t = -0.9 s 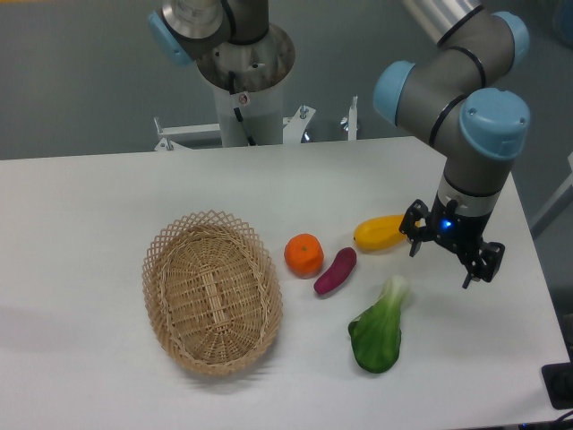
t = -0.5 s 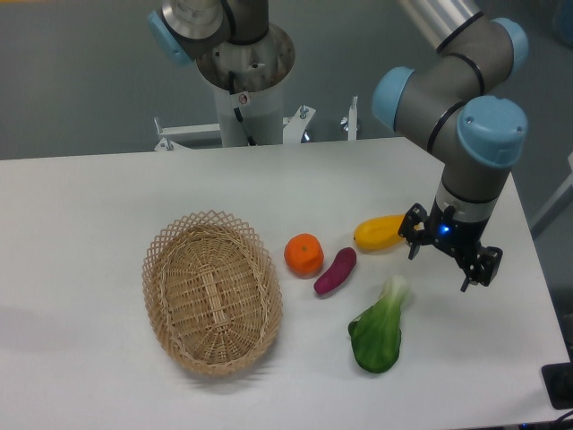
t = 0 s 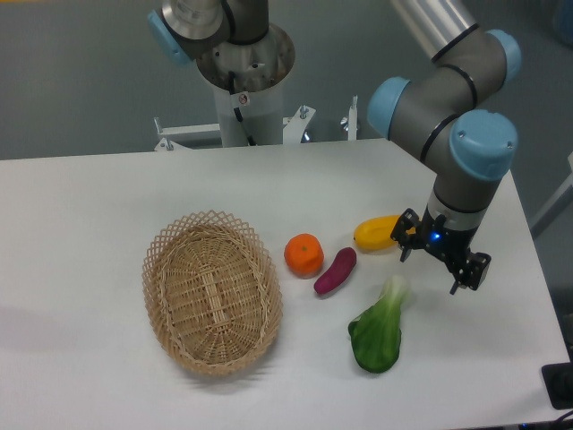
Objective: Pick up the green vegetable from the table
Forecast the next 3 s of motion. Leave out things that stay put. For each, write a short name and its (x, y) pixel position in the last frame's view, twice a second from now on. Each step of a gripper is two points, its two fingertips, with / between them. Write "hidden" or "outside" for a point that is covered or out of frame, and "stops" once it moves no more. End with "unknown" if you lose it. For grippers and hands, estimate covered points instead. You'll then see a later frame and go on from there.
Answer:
green bok choy: (378, 331) (378, 331) (378, 331) (378, 331) (379, 331) (394, 336) (405, 334)
gripper: (452, 288)/(407, 259) (438, 293)/(394, 267) (415, 291)/(375, 265) (412, 301)/(372, 275) (409, 293)/(389, 280) (415, 293)/(401, 284) (436, 293)/(418, 284)

